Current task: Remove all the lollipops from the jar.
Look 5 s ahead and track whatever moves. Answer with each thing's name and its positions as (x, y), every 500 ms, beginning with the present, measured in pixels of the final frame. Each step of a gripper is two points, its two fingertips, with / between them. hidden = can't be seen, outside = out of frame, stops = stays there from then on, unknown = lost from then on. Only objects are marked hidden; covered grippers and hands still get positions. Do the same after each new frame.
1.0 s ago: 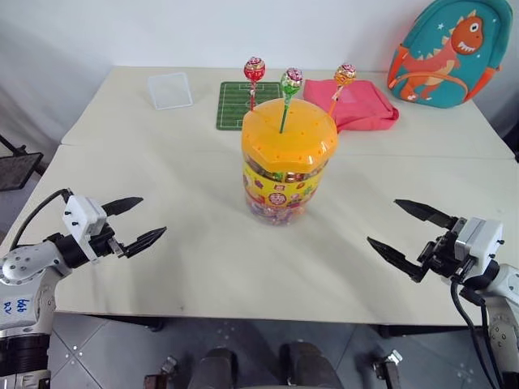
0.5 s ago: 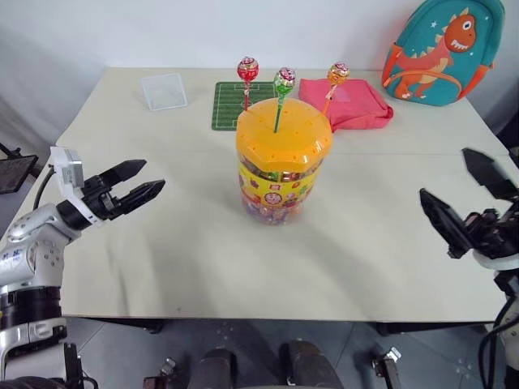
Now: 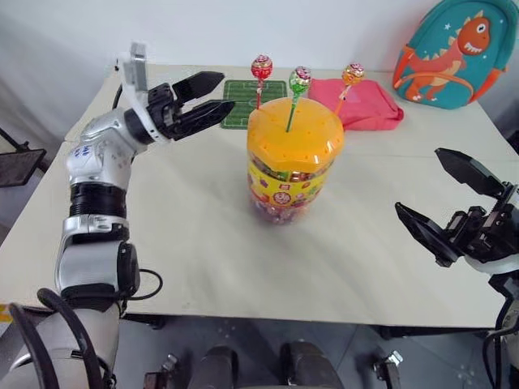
red lollipop: (261, 79) (261, 80) (259, 80) (185, 44) (118, 228) (135, 207) (151, 197) stops
green lollipop: (297, 95) (298, 96) (300, 99) (281, 100) (306, 100) (301, 100) (302, 100) (298, 87) (295, 66) (292, 45) (178, 112)
orange lollipop: (348, 87) (347, 86) (346, 86) (324, 82) (349, 88) (345, 86) (346, 85) (342, 85) stops
left gripper: (225, 75)/(235, 102) (252, 78)/(260, 99) (264, 78)/(269, 83) (190, 37)/(194, 41) (124, 223)/(128, 227) (108, 199)/(115, 207) (192, 143)/(192, 161) (253, 97)/(252, 115) (278, 70)/(280, 80) (303, 42)/(308, 45) (187, 113)/(191, 116)
right gripper: (435, 150)/(396, 203) (429, 141)/(388, 193) (426, 137)/(381, 188) (405, 136)/(363, 190) (367, 165)/(344, 220) (370, 165)/(349, 220) (427, 154)/(394, 208) (450, 152)/(411, 206) (440, 150)/(400, 205) (431, 148)/(390, 205) (392, 150)/(364, 204)

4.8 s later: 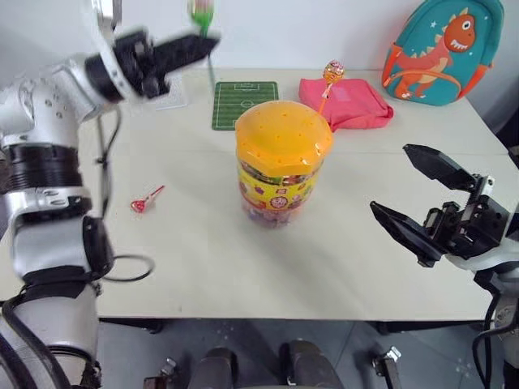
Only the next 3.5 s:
red lollipop: (146, 200) (160, 194) (155, 196) (151, 198) (146, 200) (146, 199) hidden (150, 199)
green lollipop: (205, 34) (138, 230) (137, 238) (135, 242) stops
orange lollipop: (329, 84) (352, 88) (344, 86) (339, 85) (333, 84) (366, 43) (437, 136) (463, 225)
left gripper: (217, 37)/(221, 41) (143, 226)/(147, 230) (131, 201)/(140, 211) (161, 149)/(169, 166) (196, 110)/(205, 144) (209, 102)/(218, 146) (223, 152)/(224, 200) (232, 190)/(228, 240)
right gripper: (403, 147)/(371, 203) (375, 154)/(354, 207) (376, 149)/(353, 188) (365, 112)/(338, 131) (339, 93)/(322, 100) (364, 43)/(356, 47) (434, 135)/(430, 137) (459, 235)/(455, 238)

